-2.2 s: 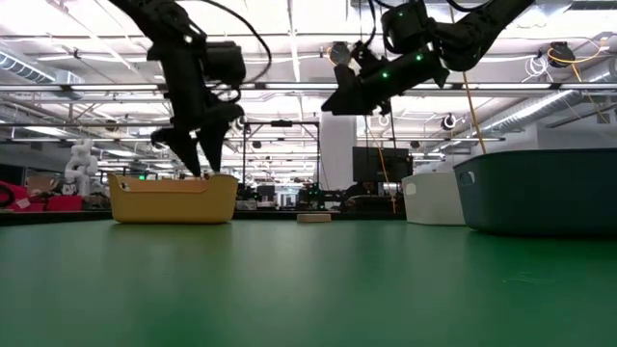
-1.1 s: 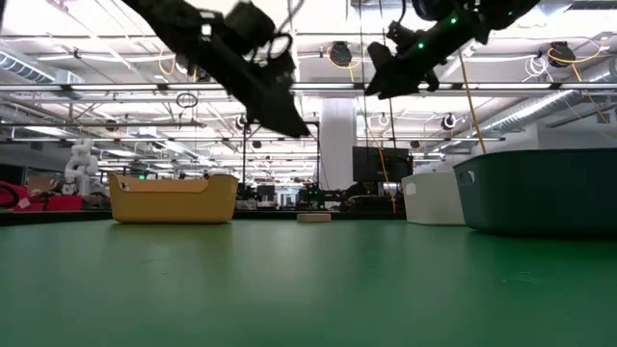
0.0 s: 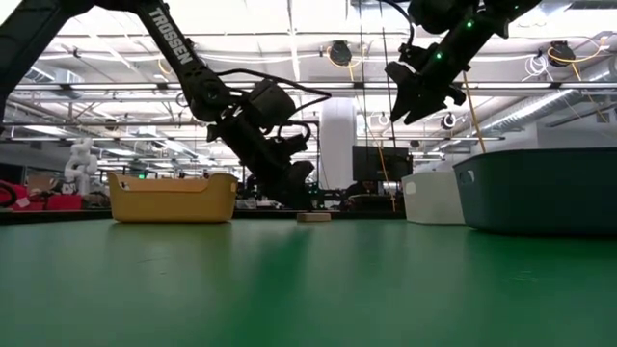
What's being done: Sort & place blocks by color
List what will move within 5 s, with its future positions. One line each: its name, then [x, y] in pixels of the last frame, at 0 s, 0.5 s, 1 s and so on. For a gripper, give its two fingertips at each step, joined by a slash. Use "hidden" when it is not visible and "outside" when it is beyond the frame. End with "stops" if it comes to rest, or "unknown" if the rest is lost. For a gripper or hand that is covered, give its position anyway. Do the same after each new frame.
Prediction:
robot's left gripper: [301, 208]/[313, 209] [299, 208]/[308, 213] [303, 211]/[311, 218] [300, 211]/[307, 216] [302, 218]/[304, 221] [305, 193]/[309, 195] [312, 199]/[315, 199] [313, 198]/[313, 198] [302, 208]/[303, 208] [289, 171]/[295, 167] [244, 126]/[252, 118]
robot's right gripper: [391, 121]/[404, 124] [391, 121]/[404, 124] [392, 122]/[404, 124] [392, 122]/[404, 125] [392, 123]/[404, 125] [393, 123]/[404, 125] [392, 122]/[404, 124] [390, 121]/[402, 123] [388, 121]/[400, 124] [350, 137]/[359, 138] [332, 162]/[335, 158]

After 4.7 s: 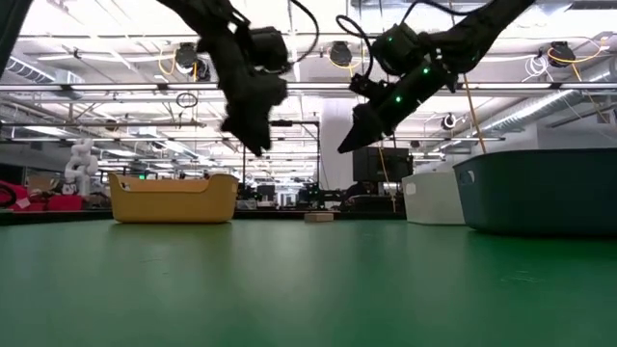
robot's left gripper: [265, 157]/[272, 151] [241, 103]/[248, 94] [237, 84]/[244, 74] [238, 83]/[245, 73] [241, 81]/[248, 71] [241, 81]/[248, 71] [240, 83]/[247, 74] stops
robot's right gripper: [340, 149]/[346, 149] [331, 174]/[335, 171] [321, 159]/[325, 159] [320, 162]/[323, 165] [323, 192]/[323, 192] [313, 178]/[319, 178] [315, 184]/[314, 178] [318, 204]/[316, 198] [305, 193]/[308, 187] [312, 207]/[313, 202] [315, 206]/[319, 205]

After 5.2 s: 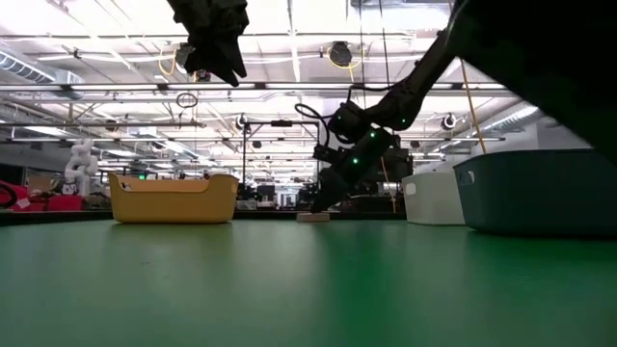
small wooden block: [313, 217] [330, 218] [333, 218] [335, 218] [338, 218] [339, 218] [342, 208] [356, 152] [393, 75] [451, 68] hidden
robot's left gripper: [238, 86]/[245, 78] [238, 86]/[245, 78] [239, 85]/[246, 76] [240, 83]/[247, 73] [240, 82]/[247, 73] [240, 82]/[247, 73] [240, 82]/[247, 73] [240, 83]/[246, 74] [221, 80]/[227, 72] [230, 76]/[239, 68] [223, 76]/[233, 66]
robot's right gripper: [316, 215]/[321, 214] [338, 224]/[343, 223] [346, 200]/[352, 201] [322, 207]/[335, 212] [322, 210]/[335, 214] [333, 220]/[344, 222] [348, 231]/[354, 231] [344, 157]/[349, 160] [383, 73]/[385, 82] [453, 38]/[450, 57] outside

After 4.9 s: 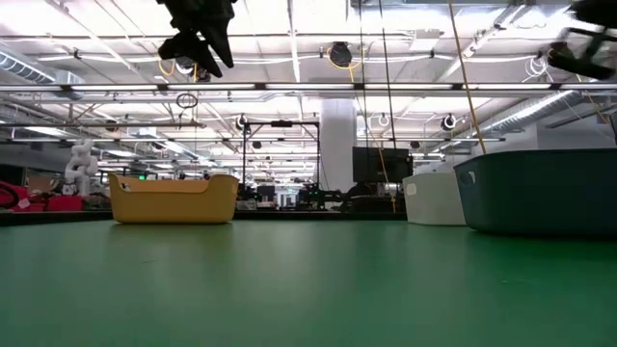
robot's left gripper: [223, 77]/[233, 68] [225, 70]/[234, 60] [221, 66]/[230, 55] [190, 37]/[199, 26] [182, 41]/[188, 27] [200, 63]/[205, 48] [199, 96]/[201, 80] [190, 111]/[191, 95] [190, 111]/[191, 96] [190, 111]/[191, 96] [181, 85]/[181, 68]
robot's right gripper: outside outside outside outside outside outside/[493, 2] outside/[487, 10] outside/[486, 9] outside/[488, 10] outside/[517, 19] [512, 3]/[486, 56]

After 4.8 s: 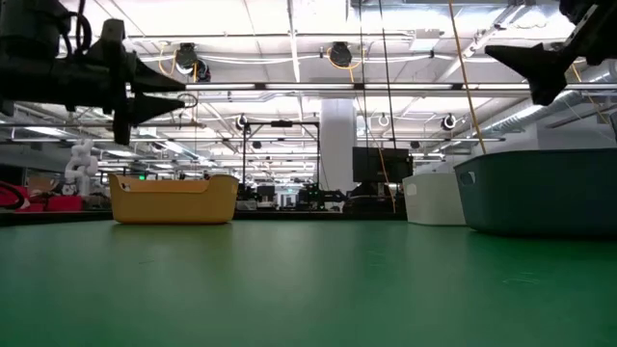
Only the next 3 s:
robot's left gripper: [187, 103]/[187, 87] [174, 67]/[171, 49] [171, 62]/[168, 44] stops
robot's right gripper: outside/[494, 42] [504, 28]/[483, 74] stops

